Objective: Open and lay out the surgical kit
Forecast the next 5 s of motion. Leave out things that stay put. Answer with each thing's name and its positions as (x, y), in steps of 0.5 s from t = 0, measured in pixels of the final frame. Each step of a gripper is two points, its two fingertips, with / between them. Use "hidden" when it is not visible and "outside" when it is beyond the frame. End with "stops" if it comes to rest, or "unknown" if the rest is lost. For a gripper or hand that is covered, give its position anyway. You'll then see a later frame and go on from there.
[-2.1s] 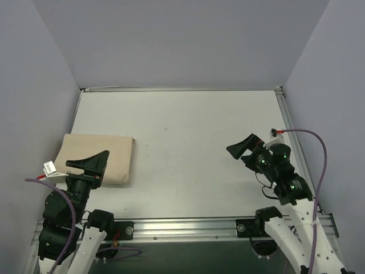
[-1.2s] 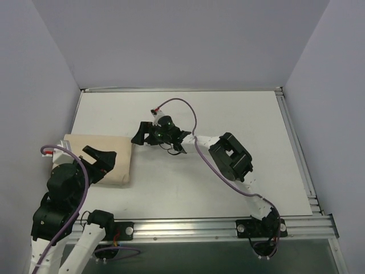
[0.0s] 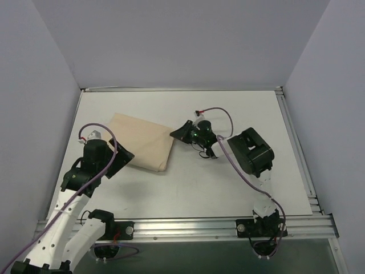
beige cloth wrap: (139, 142) (158, 146) (173, 139) (179, 136) (179, 136) (179, 136) (179, 136) (179, 136) (171, 136) (153, 136) (153, 136)
robot's left gripper: (121, 165)/(133, 155) (142, 160)/(142, 160) (158, 137)/(158, 137) (147, 148)/(153, 144) (157, 142)/(169, 141) (168, 146)/(180, 147) (176, 142)/(192, 146) (184, 138)/(200, 142) (165, 134)/(165, 134) (101, 150)/(116, 139) (108, 154)/(123, 144)
robot's right gripper: (170, 134)/(171, 135) (192, 149)/(193, 150) (189, 162)/(197, 165) (208, 130)/(221, 135) (197, 140)/(209, 143) (194, 136)/(198, 137) (190, 131)/(191, 132) (189, 127)/(190, 128) (190, 124)/(201, 130) (160, 133)/(172, 131) (145, 144)/(158, 141)

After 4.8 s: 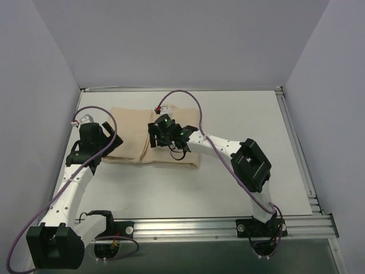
beige cloth wrap: (153, 136) (153, 136) (153, 136) (169, 136) (179, 136) (181, 137) (181, 137) (180, 137) (186, 137) (199, 136) (204, 136)
robot's left gripper: (105, 150)/(120, 139) (111, 155)/(125, 145) (111, 155)/(126, 144) (116, 153)/(131, 143) (128, 151)/(143, 144) (133, 149)/(148, 143) (134, 150)/(149, 144) (134, 151)/(149, 145) (135, 150)/(150, 144) (136, 151)/(151, 145) (139, 150)/(154, 145)
robot's right gripper: (151, 142)/(164, 139) (148, 148)/(159, 145) (156, 145)/(157, 144) (198, 123)/(200, 123) (234, 125)/(252, 130) (209, 142)/(220, 142) (202, 150)/(214, 149) (205, 148)/(212, 147) (213, 143)/(215, 143) (278, 122)/(292, 129) (246, 118)/(263, 123)

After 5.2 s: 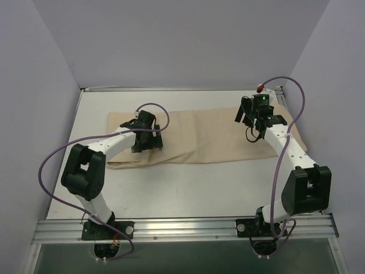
beige cloth wrap: (205, 136) (205, 136) (197, 136) (184, 137) stops
robot's left gripper: (142, 151)/(159, 148) (144, 153)/(144, 153) (60, 143)/(72, 135) (71, 129)/(90, 121) (112, 142)/(112, 142) (115, 150)/(115, 150) (121, 151)/(121, 151) (108, 150)/(108, 150) (117, 141)/(120, 139) (119, 144)/(122, 142) (119, 144)/(123, 142)
robot's right gripper: (239, 118)/(255, 122) (233, 118)/(249, 122) (217, 122)/(233, 124) (209, 125)/(224, 126) (229, 130)/(230, 130) (230, 144)/(231, 145) (246, 144)/(247, 145) (246, 132)/(252, 136) (225, 96)/(235, 100) (219, 106)/(229, 111) (211, 111)/(220, 116)

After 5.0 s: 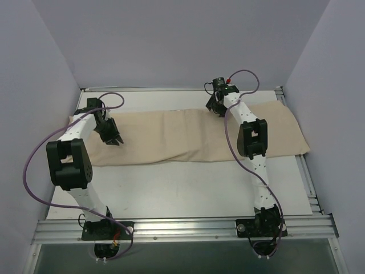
robot's left gripper: (119, 144)/(123, 142) (119, 144)/(123, 142) (119, 145)/(123, 143) (119, 146)/(123, 144) (116, 144)/(122, 140) (116, 145)/(124, 141) (117, 147)/(124, 142) (117, 147)/(125, 143) (118, 147)/(126, 142) (124, 141)/(136, 131) (137, 132)/(149, 121)
robot's right gripper: (210, 111)/(219, 116) (206, 112)/(214, 117) (207, 115)/(208, 116) (209, 112)/(210, 112) (210, 126)/(211, 127) (222, 163)/(223, 164) (246, 112)/(259, 120) (286, 120)/(299, 130) (281, 125)/(293, 132) (280, 130)/(282, 131) (268, 125)/(270, 126)

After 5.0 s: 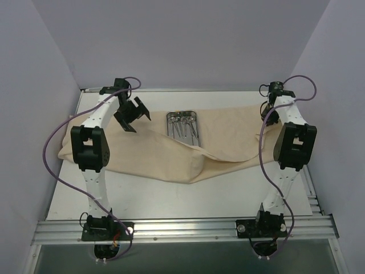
steel tray of surgical instruments: (184, 131) (184, 131) (184, 131) (184, 131) (184, 131) (184, 131) (184, 131) (184, 131) (183, 129) (184, 122) (184, 121)
robot's left gripper: (136, 131)/(149, 120) (145, 138)/(158, 129) (151, 140)/(151, 140) (135, 150)/(135, 150) (132, 183)/(132, 183) (122, 173)/(134, 170) (129, 136)/(129, 136) (130, 136)/(130, 136) (131, 135)/(131, 135) (135, 124)/(135, 124) (131, 121)/(132, 120)
robot's right gripper: (267, 124)/(269, 125) (270, 120)/(272, 121) (271, 121)/(273, 121) (282, 134)/(283, 136) (296, 164)/(297, 165) (286, 147)/(299, 157) (246, 121)/(247, 121) (232, 125)/(234, 126) (232, 129)/(234, 130) (234, 120)/(235, 120) (235, 116)/(236, 116)

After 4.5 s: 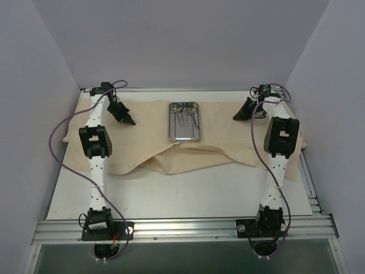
beige cloth wrap: (182, 135) (182, 134) (182, 134) (182, 134) (184, 136) (185, 138) (185, 138) (185, 138) (183, 141) (180, 146) (180, 146)
robot's left gripper: (135, 124)/(135, 124) (131, 121)/(132, 120) (124, 118)/(127, 115) (143, 133)/(145, 132) (144, 138)/(145, 137) (134, 137)/(136, 135) (115, 154)/(115, 154) (120, 170)/(120, 170) (117, 187)/(117, 187) (107, 164)/(107, 164) (130, 144)/(130, 144)
robot's right gripper: (234, 119)/(235, 120) (235, 115)/(236, 116) (230, 124)/(232, 125) (204, 139)/(205, 139) (207, 159)/(209, 159) (209, 155)/(211, 155) (189, 143)/(191, 144) (192, 141)/(193, 141) (195, 148)/(196, 148) (207, 147)/(208, 147) (251, 159)/(252, 159)

